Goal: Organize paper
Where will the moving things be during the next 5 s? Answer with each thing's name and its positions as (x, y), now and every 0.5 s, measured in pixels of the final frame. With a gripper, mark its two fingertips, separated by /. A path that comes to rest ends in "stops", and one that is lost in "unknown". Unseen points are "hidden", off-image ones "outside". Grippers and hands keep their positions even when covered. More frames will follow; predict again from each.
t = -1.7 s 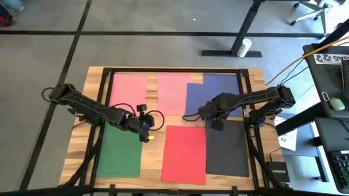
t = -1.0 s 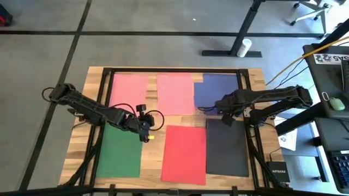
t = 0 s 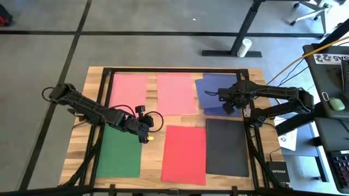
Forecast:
right gripper: (225, 106)/(224, 103) (216, 102)/(216, 99) (207, 99)/(208, 95) (198, 95)/(200, 90) (199, 93)/(200, 89) (201, 92)/(203, 88) (200, 96)/(202, 91) (197, 108)/(197, 102) (196, 110)/(196, 103) (195, 110)/(195, 103) (193, 112)/(193, 105)

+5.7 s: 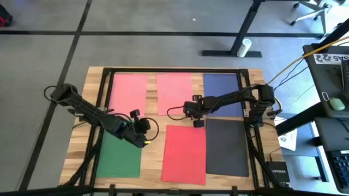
pink paper sheet: (176, 94) (175, 94) (172, 94) (171, 94) (171, 95) (171, 95) (172, 96) (172, 96) (172, 97) (171, 99) (165, 98)
pink paper sheet: (176, 94) (175, 94) (173, 94) (172, 94) (172, 94) (172, 94) (172, 95) (172, 96) (172, 97) (172, 98) (169, 100)
left gripper: (151, 142)/(149, 137) (151, 142)/(149, 137) (151, 142)/(149, 137) (151, 137)/(151, 132) (148, 135)/(149, 130) (150, 140)/(151, 133) (155, 134)/(160, 120) (160, 132)/(165, 119) (161, 129)/(163, 118) (162, 126)/(162, 116) (153, 122)/(152, 116)
right gripper: (190, 116)/(190, 108) (188, 115)/(187, 109) (183, 115)/(183, 109) (180, 115)/(180, 109) (180, 115)/(179, 109) (180, 115)/(179, 109) (179, 115)/(178, 109) (178, 116)/(177, 110) (178, 117)/(177, 110) (178, 118)/(178, 111) (180, 119)/(179, 112)

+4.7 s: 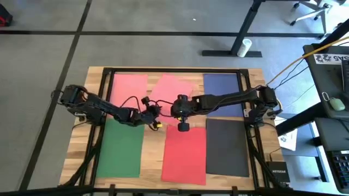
pink paper sheet: (171, 99) (160, 98) (152, 95) (142, 93) (135, 93) (129, 92) (131, 94) stops
pink paper sheet: (172, 99) (167, 101) (165, 101) (171, 98) stops
left gripper: (162, 125)/(161, 115) (147, 119)/(146, 117) (140, 120)/(139, 117) (136, 119)/(135, 116) (134, 119)/(133, 117) (131, 120)/(130, 118) (137, 122)/(136, 120) (139, 122)/(137, 120) (140, 122)/(139, 119) (144, 122)/(143, 118) (149, 122)/(147, 116)

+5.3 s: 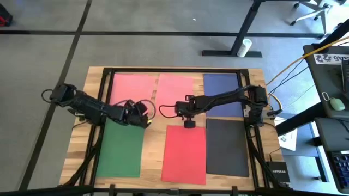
left gripper: (151, 121)/(150, 115) (155, 112)/(152, 106) (159, 102)/(154, 97) (158, 97)/(153, 93) (156, 94)/(152, 90) (158, 95)/(153, 91) (160, 96)/(155, 91) (157, 94)/(153, 90) (154, 97)/(150, 93) (147, 117)/(145, 111) (145, 124)/(144, 118)

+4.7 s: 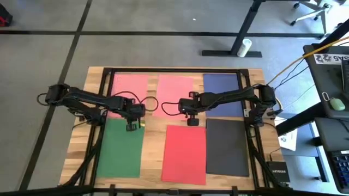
left gripper: (145, 125)/(143, 119) (146, 124)/(144, 118) (146, 122)/(145, 116) (147, 122)/(145, 117) (147, 124)/(146, 118) (150, 127)/(149, 120) (153, 127)/(151, 120) (155, 127)/(153, 120) (159, 126)/(158, 119) (162, 125)/(160, 118) (162, 124)/(160, 118)
right gripper: (185, 115)/(185, 108) (185, 115)/(185, 108) (185, 115)/(185, 108) (186, 115)/(185, 109) (187, 119)/(186, 112) (191, 129)/(189, 120) (192, 128)/(190, 118) (190, 127)/(188, 117) (186, 128)/(184, 117) stops

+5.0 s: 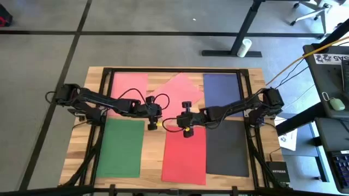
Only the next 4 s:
pink paper sheet: (173, 98) (172, 100) (171, 101) (170, 99) (168, 97) (168, 97) (169, 99) (169, 101) (163, 102)
left gripper: (162, 124)/(160, 118) (159, 124)/(158, 117) (159, 124)/(158, 118) (159, 128)/(158, 121) (159, 130)/(158, 121) (160, 125)/(159, 117) (158, 125)/(157, 118) (157, 124)/(156, 120) (152, 122)/(151, 119)
right gripper: (186, 130)/(183, 117) (181, 131)/(178, 119) (178, 127)/(176, 118) (178, 123)/(176, 116) (178, 121)/(176, 115) (178, 121)/(176, 115) (179, 122)/(177, 115) (180, 123)/(178, 115) (183, 123)/(182, 115)

